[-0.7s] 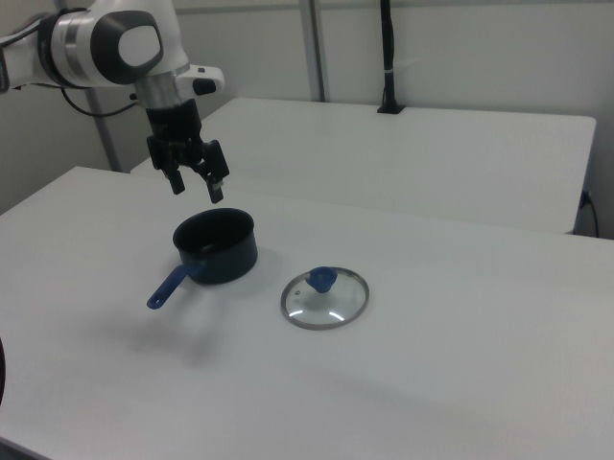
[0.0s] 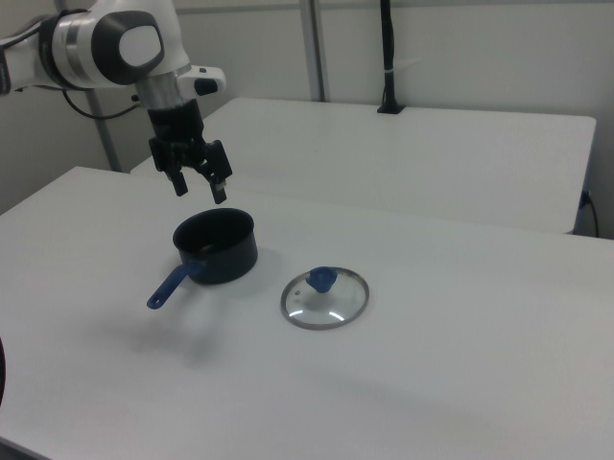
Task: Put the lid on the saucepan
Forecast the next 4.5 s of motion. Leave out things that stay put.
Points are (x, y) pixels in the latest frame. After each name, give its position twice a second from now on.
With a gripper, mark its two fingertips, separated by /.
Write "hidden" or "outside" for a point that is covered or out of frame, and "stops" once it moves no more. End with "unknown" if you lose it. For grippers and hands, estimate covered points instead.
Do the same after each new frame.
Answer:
glass lid with blue knob: (324, 297) (324, 297) (324, 297) (324, 297) (324, 297) (324, 296) (306, 271) (259, 224) (211, 214) (213, 225)
gripper: (218, 200)/(183, 194) (286, 225)/(246, 221) (326, 266)/(286, 262) (339, 276)/(301, 272) (339, 279)/(306, 276) (338, 283)/(304, 280) (334, 275)/(308, 273) (260, 209)/(236, 208) (218, 202)/(195, 203) (219, 213)/(195, 214)

